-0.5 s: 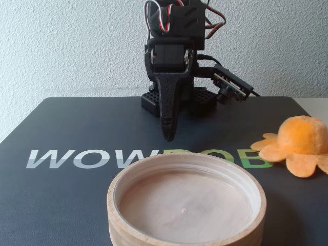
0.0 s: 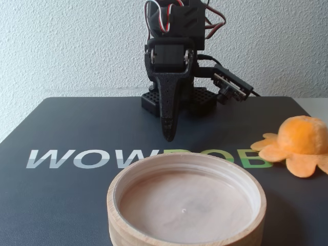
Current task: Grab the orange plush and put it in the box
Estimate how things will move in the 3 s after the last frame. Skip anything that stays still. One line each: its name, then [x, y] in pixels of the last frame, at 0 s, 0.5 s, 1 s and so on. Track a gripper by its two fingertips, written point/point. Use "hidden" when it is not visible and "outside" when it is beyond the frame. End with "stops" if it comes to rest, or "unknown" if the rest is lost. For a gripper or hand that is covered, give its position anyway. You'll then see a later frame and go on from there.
orange octopus plush: [300, 146] [300, 146] [300, 146] [300, 145] [300, 145] [262, 119] [203, 167]
black robot gripper: [169, 139]/[169, 141] [182, 129]/[184, 131] [195, 119]/[199, 121] [245, 124]/[258, 124] [304, 132]/[327, 130] [260, 121]/[278, 129] [204, 116]/[241, 99]

